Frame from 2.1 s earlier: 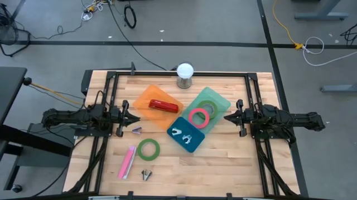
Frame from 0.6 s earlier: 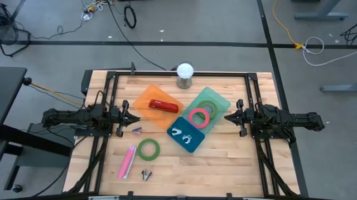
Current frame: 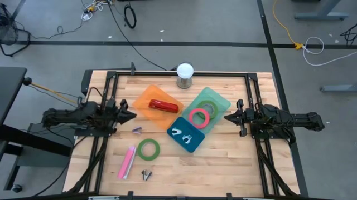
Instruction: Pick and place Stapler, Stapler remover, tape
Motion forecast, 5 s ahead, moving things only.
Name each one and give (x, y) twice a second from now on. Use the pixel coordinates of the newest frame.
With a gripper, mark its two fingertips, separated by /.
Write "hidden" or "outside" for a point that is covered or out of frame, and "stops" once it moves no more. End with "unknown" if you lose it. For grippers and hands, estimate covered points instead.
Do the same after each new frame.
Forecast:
robot's left gripper: (135, 115)/(135, 116) (139, 113)/(139, 113) (146, 118)/(146, 119) (140, 126)/(140, 127) (138, 125)/(138, 128) (136, 122)/(138, 132) (138, 123)/(139, 136) (140, 125)/(140, 138) (140, 125)/(140, 137) stops

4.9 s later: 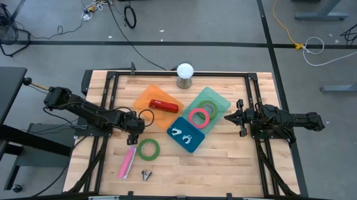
purple staple remover: hidden hidden hidden hidden hidden hidden hidden (165, 112) (177, 118) (181, 123) (182, 124)
robot's left gripper: (139, 127)/(139, 135) (139, 128)/(139, 134) (141, 129)/(141, 134) (147, 128)/(147, 133) (152, 121)/(152, 126) (156, 111)/(156, 115) (155, 107)/(156, 111) (167, 111)/(166, 116) (180, 118)/(179, 123) (183, 122)/(182, 127) (183, 120)/(181, 129)

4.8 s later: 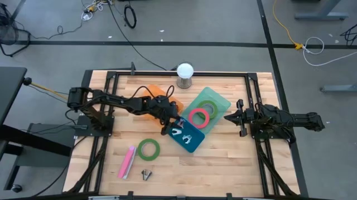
purple staple remover: (181, 123) (183, 126) (185, 129) (187, 132) stops
green tape roll: (148, 149) (148, 149) (148, 149) (148, 149) (148, 149) (148, 149) (148, 149) (148, 149) (148, 150) (151, 145) (161, 133)
robot's left gripper: (183, 121)/(181, 128) (183, 120)/(181, 129) (172, 121)/(170, 131) (154, 128)/(153, 137) (148, 133)/(148, 143) (148, 136)/(148, 145) (148, 135)/(149, 144) (149, 136)/(149, 144) (149, 140)/(149, 144) (153, 137)/(153, 141) (160, 121)/(160, 124)

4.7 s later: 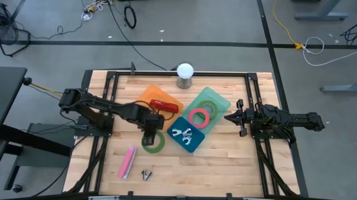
green tape roll: (153, 142) (167, 128) (180, 113) (196, 106) (205, 102) (207, 102) stops
robot's left gripper: (155, 131)/(155, 135) (167, 113)/(166, 117) (182, 101)/(182, 104) (196, 93)/(197, 97) (204, 90)/(204, 94) (208, 92)/(208, 96) (207, 91)/(207, 99) (204, 87)/(205, 98) (195, 93)/(196, 104) (179, 95)/(179, 106) (166, 99)/(168, 110)

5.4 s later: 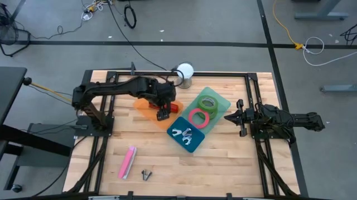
robot's left gripper: (166, 101)/(168, 112) (153, 113)/(157, 122) (141, 123)/(144, 133) (134, 132)/(140, 141) (129, 141)/(134, 151) (129, 150)/(135, 158) (127, 152)/(136, 157) (126, 152)/(135, 157) (128, 153)/(137, 158) stops

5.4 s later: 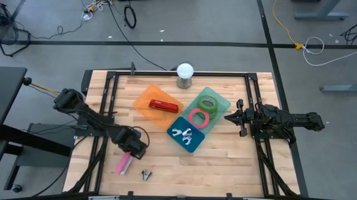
pink stapler: (127, 159) (131, 142) (143, 121) (145, 114) (148, 106) (151, 99) (154, 103) (158, 107) (162, 109) stops
robot's left gripper: (129, 151)/(134, 154) (138, 132)/(141, 137) (147, 116)/(150, 121) (149, 111)/(151, 115) (151, 100)/(153, 105) (154, 97)/(154, 103) (158, 99)/(156, 104) (158, 102)/(156, 107) (160, 99)/(155, 110) (159, 107)/(155, 119) (156, 130)/(150, 142)

